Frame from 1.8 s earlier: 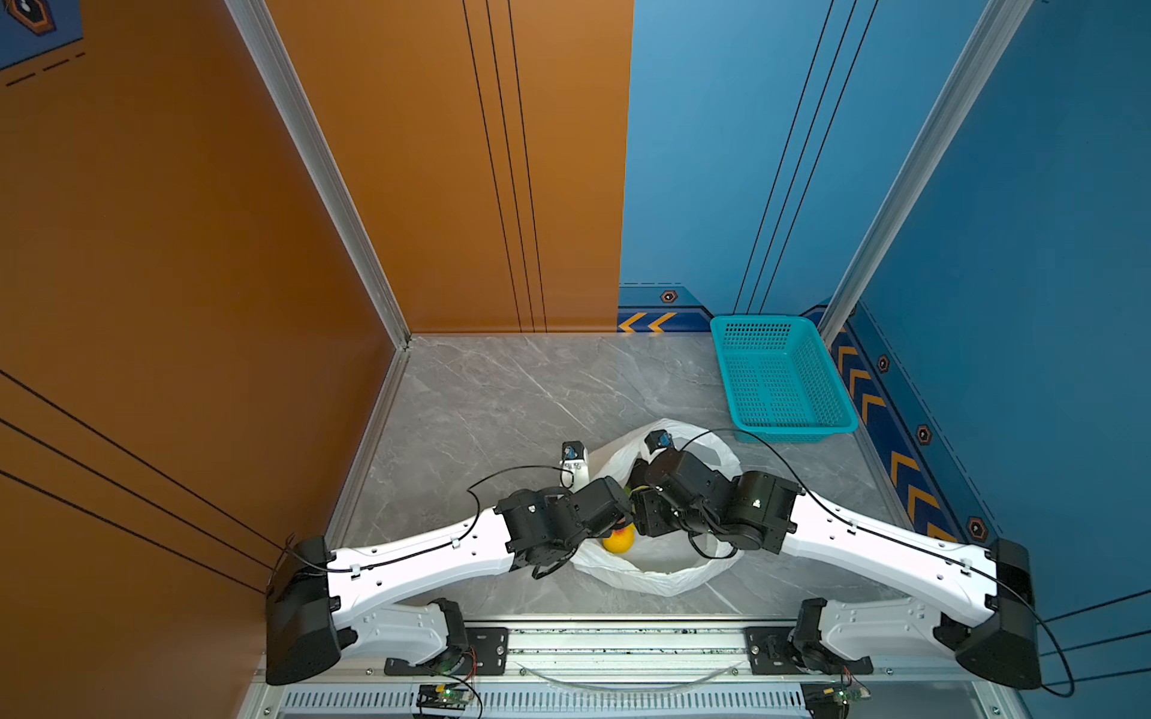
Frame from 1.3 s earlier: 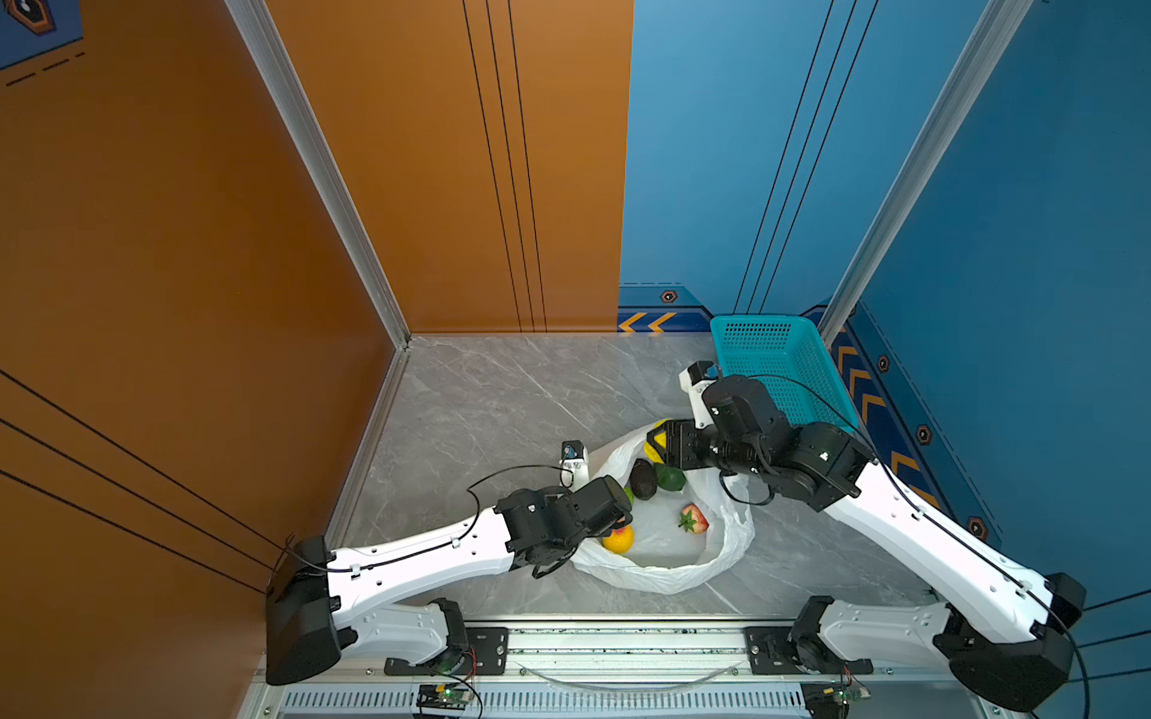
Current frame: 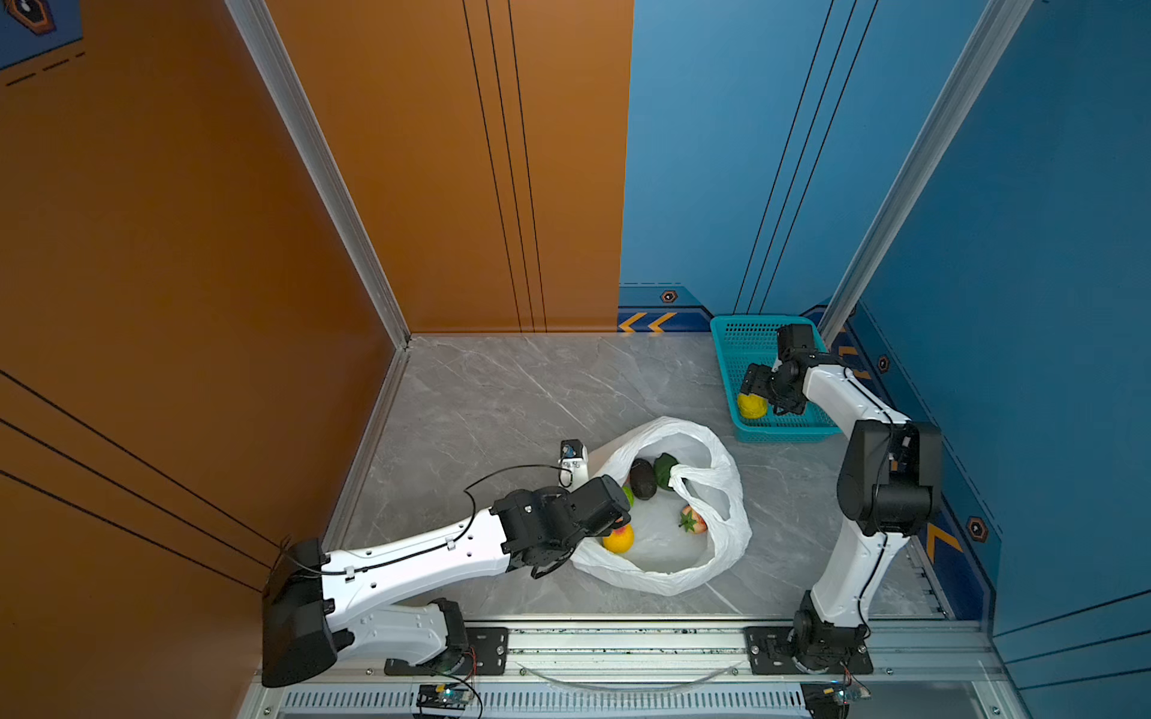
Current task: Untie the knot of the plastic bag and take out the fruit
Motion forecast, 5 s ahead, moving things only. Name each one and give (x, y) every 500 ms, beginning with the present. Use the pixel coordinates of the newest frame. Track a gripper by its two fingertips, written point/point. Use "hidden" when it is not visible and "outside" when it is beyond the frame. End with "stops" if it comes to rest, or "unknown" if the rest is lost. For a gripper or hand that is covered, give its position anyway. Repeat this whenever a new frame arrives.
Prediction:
yellow lemon: (752, 404) (738, 374) stops
robot's left gripper: (594, 497)/(594, 497) (595, 496)/(595, 496) (595, 495)/(595, 495) (594, 493)/(594, 493) (597, 505)/(597, 505) (600, 524)/(600, 524) (593, 511)/(594, 511) (594, 510)/(594, 510) (591, 511)/(591, 511) (589, 506)/(589, 506) (585, 501)/(585, 501)
robot's right gripper: (746, 386)/(782, 400) (717, 376)/(760, 385) (642, 472)/(685, 466) (619, 505)/(661, 500) (641, 548)/(682, 539) (630, 551)/(676, 539) (599, 510)/(644, 510) (595, 493)/(635, 499) (603, 490)/(632, 495) (617, 496)/(648, 497) (621, 489)/(653, 486)

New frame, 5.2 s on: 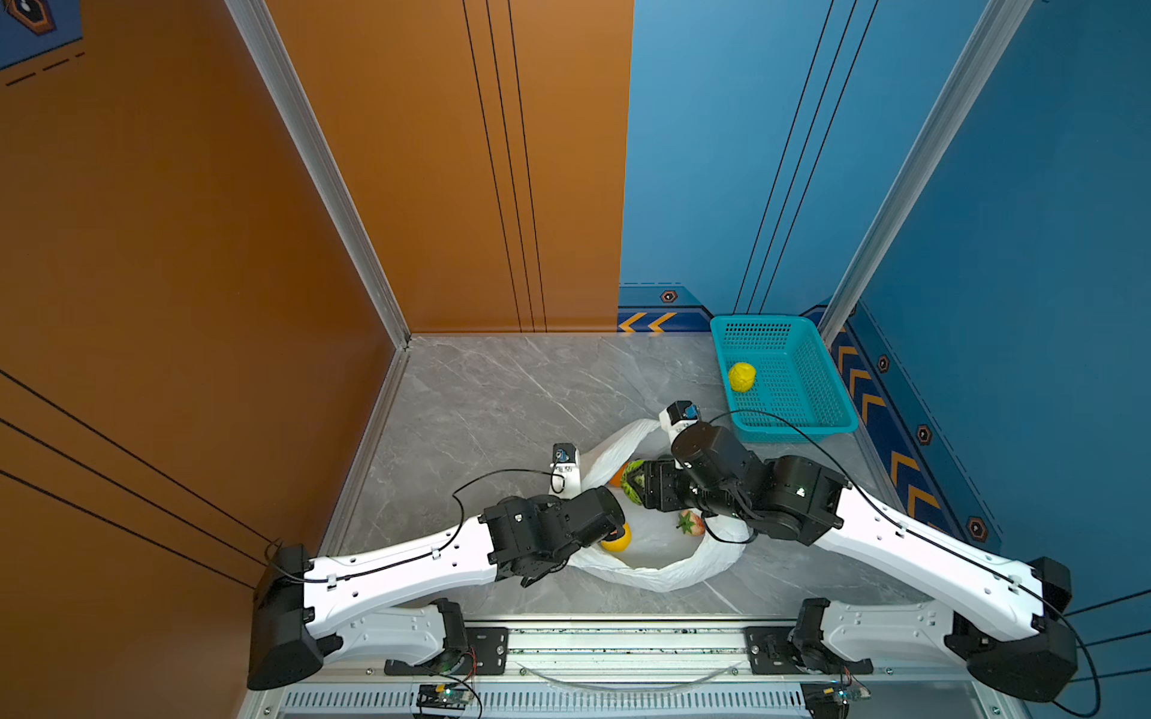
light green striped fruit: (637, 482) (688, 447) (740, 412) (763, 412) hidden (757, 417) stops
robot's right gripper: (630, 478)/(663, 474) (729, 386)/(759, 397) (761, 378)/(787, 392) (751, 385)/(787, 402) (730, 384)/(774, 394) (669, 490)/(714, 483) (641, 514)/(685, 500) (644, 507)/(682, 494) (662, 499)/(664, 498) (677, 486)/(679, 486) (653, 504)/(695, 491)

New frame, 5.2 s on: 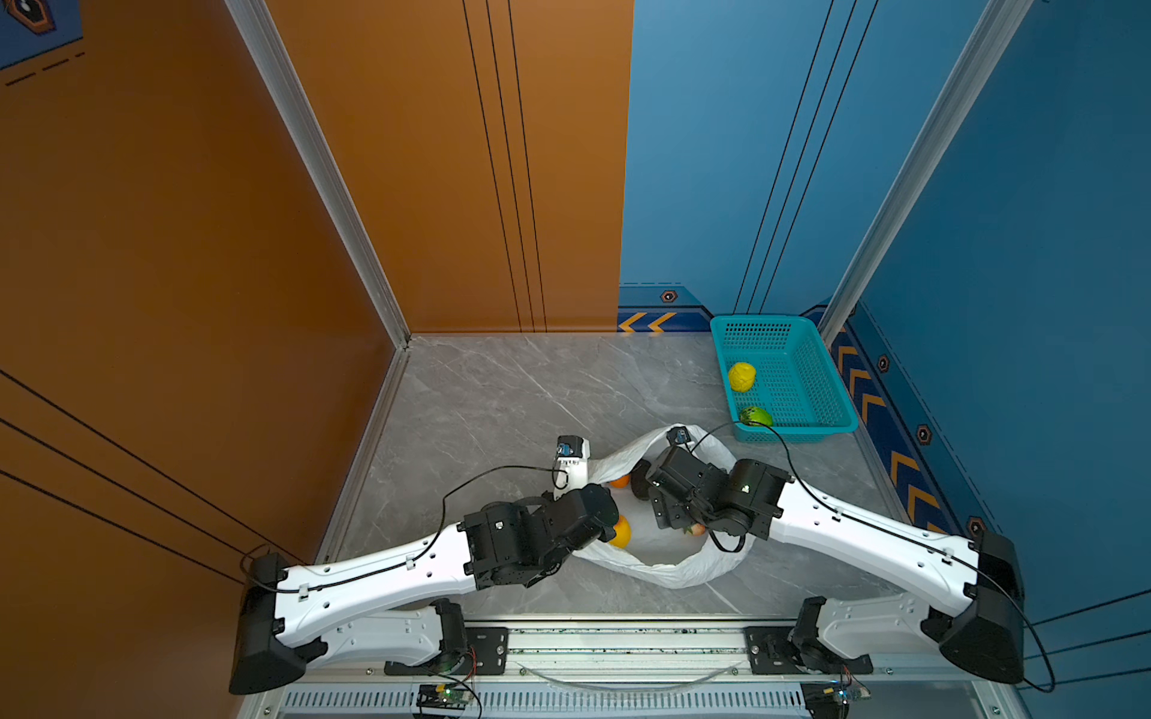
yellow-orange peach: (615, 532) (615, 532) (615, 532) (618, 524) (620, 509) (614, 505) stops
robot's left gripper: (603, 488)/(603, 488) (602, 488)/(602, 488) (602, 487)/(602, 487) (597, 486)/(597, 486) (593, 485)/(593, 485) (594, 487)/(594, 487) (596, 484)/(596, 484) (597, 485)/(597, 485) (597, 485)/(597, 485) (599, 497)/(599, 497) (591, 509)/(591, 509)
robot's right gripper: (658, 501)/(704, 489) (663, 518)/(712, 500) (688, 503)/(691, 501) (705, 486)/(707, 486) (779, 490)/(781, 490) (779, 487)/(808, 498) (773, 479)/(812, 493) (670, 498)/(708, 492) (653, 560)/(691, 542) (650, 572)/(694, 554) (608, 527)/(653, 520)

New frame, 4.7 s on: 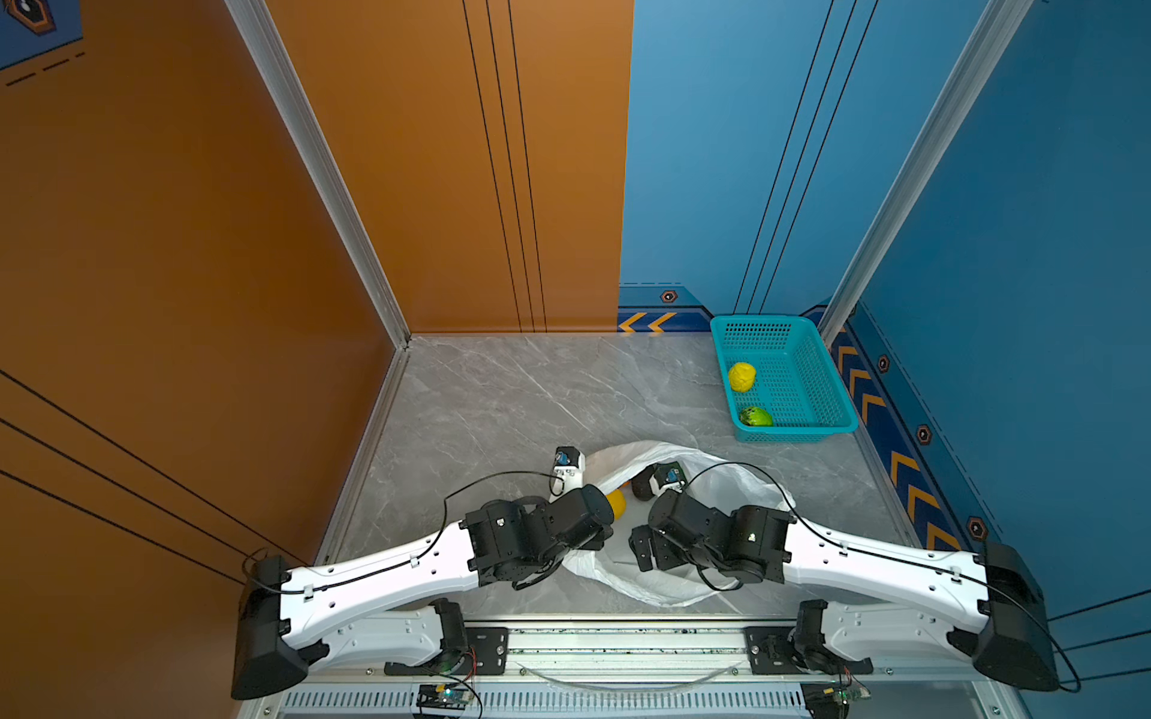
yellow-orange peach: (610, 503) (613, 502) hidden hidden hidden (627, 521) (675, 471) (749, 398) (765, 394) (763, 399) hidden
robot's right gripper: (631, 543)/(678, 530) (601, 512)/(643, 514) (592, 502)/(631, 512) (599, 496)/(619, 503) (607, 506)/(628, 509) (611, 523)/(635, 520) (648, 468)/(672, 467) (751, 383)/(774, 395) (758, 384)/(778, 397) (748, 380)/(785, 402) (731, 362)/(770, 381)

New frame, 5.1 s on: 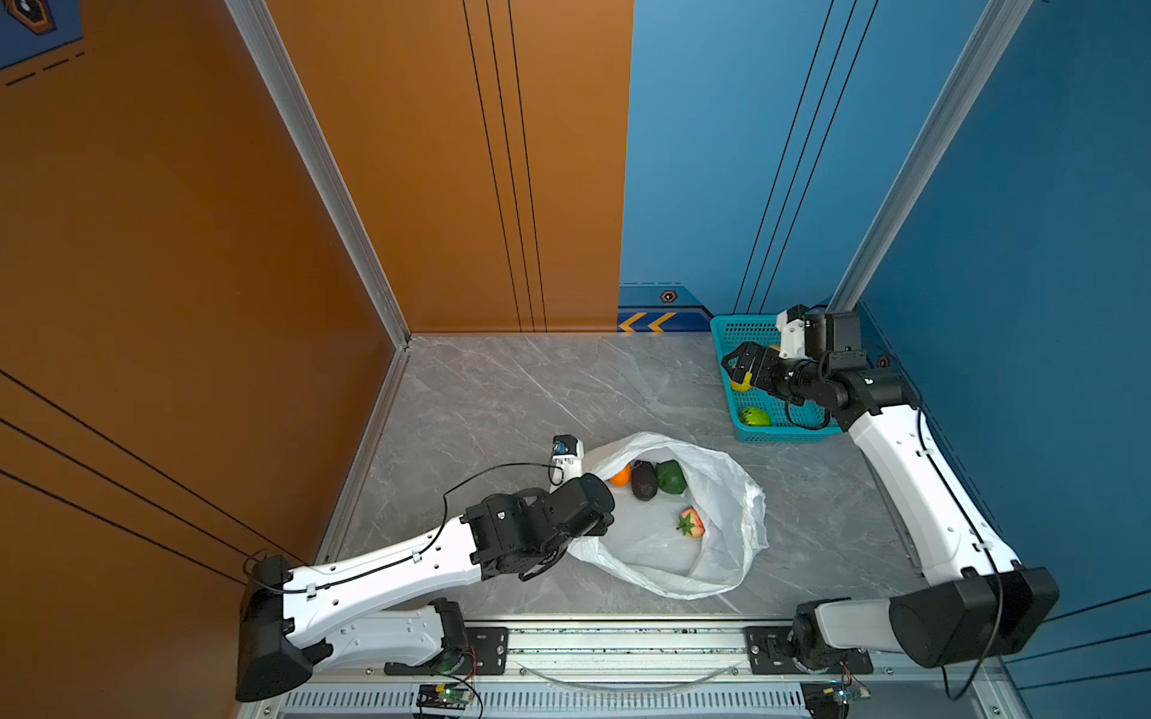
robot's right gripper: (723, 361)/(764, 378) (655, 447)/(699, 439) (647, 532)/(692, 515) (651, 550)/(695, 534) (654, 529)/(701, 520) (656, 524)/(703, 520) (640, 533)/(686, 523) (645, 515)/(692, 508) (643, 530)/(685, 520) (650, 527)/(675, 519) (645, 525)/(667, 517)

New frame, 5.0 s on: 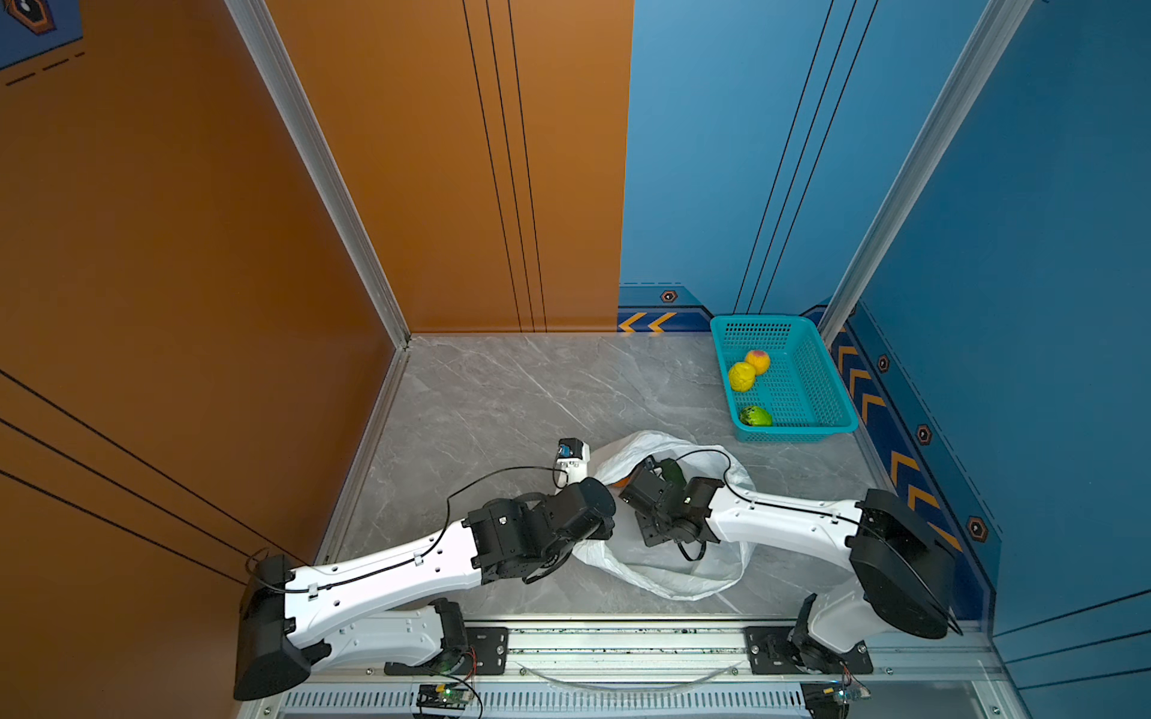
red strawberry: hidden hidden (679, 473) (737, 420) hidden hidden hidden (780, 379) stops
robot's right gripper: (646, 525)/(668, 517) (647, 534)/(671, 525) (668, 472)/(693, 468) (739, 390)/(762, 397) (751, 398)/(771, 406) (751, 391)/(780, 402) (732, 378)/(766, 386) (656, 475)/(694, 466) (632, 544)/(672, 528) (624, 516)/(663, 509) (624, 487)/(662, 491)

